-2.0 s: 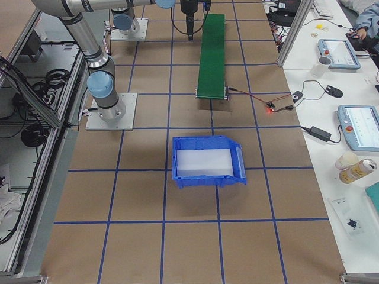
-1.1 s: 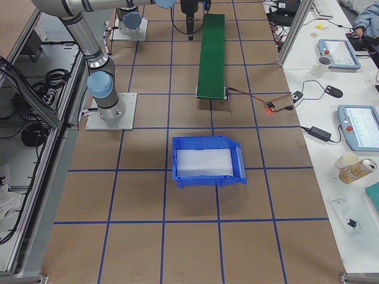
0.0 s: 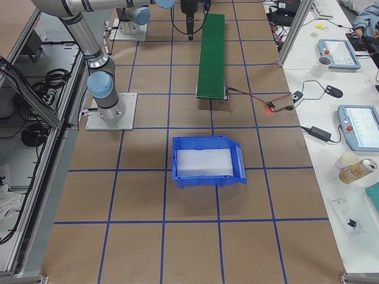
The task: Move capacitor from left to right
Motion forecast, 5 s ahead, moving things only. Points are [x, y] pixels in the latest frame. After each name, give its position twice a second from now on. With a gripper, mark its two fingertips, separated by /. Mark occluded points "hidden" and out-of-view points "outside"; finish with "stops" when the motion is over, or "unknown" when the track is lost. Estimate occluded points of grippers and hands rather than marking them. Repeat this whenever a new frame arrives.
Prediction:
small dark capacitor: hidden hidden hidden hidden hidden [212, 8] [213, 12] [215, 16] [215, 20] [215, 23] [214, 27]
right gripper: [191, 40]/[191, 38] [192, 41]/[192, 39] [193, 41]/[193, 39] [203, 50]/[203, 48] [212, 63]/[212, 61] [213, 77]/[213, 75] [213, 78]/[213, 76] [213, 80]/[213, 77] [213, 81]/[213, 78] stops
left gripper: outside outside outside outside outside [212, 9]/[212, 7] [213, 9]/[213, 7] [215, 9]/[215, 7] [214, 8]/[214, 6] [210, 6]/[210, 4] [206, 4]/[206, 2]

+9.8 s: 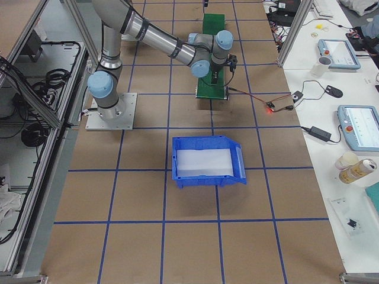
small dark capacitor: hidden [214, 79] [216, 80] [220, 81] [222, 85] [216, 115] [211, 138] [209, 149] [207, 159] [205, 166] [205, 166]
right gripper: [214, 83]/[214, 81] [214, 81]/[214, 79] [216, 82]/[216, 79] [220, 83]/[220, 80] [222, 86]/[222, 84] [216, 117]/[216, 114] [212, 139]/[211, 136] [212, 147]/[211, 144] [212, 156]/[211, 152] [210, 142]/[209, 139] [204, 101]/[204, 98]

